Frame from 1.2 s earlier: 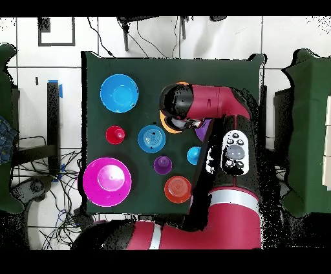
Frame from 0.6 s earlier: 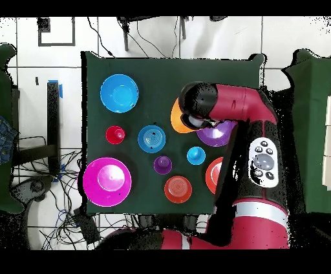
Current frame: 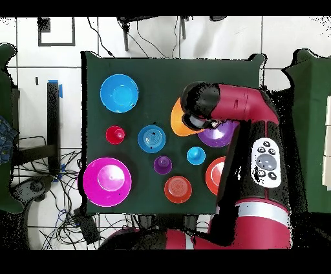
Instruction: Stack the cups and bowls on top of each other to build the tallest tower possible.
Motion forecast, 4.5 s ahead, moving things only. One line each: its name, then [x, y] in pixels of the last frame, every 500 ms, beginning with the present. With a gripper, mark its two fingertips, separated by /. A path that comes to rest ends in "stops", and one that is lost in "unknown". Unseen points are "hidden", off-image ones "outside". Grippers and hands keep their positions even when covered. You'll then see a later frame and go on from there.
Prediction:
gripper: [208, 120]/[208, 120] [202, 118]/[204, 119] [196, 115]/[205, 121] [195, 115]/[205, 120] [205, 115]/[215, 121] [229, 118]/[240, 124] [227, 116]/[238, 121] [224, 108]/[227, 109] [222, 110]/[222, 110] [214, 116]/[214, 116]

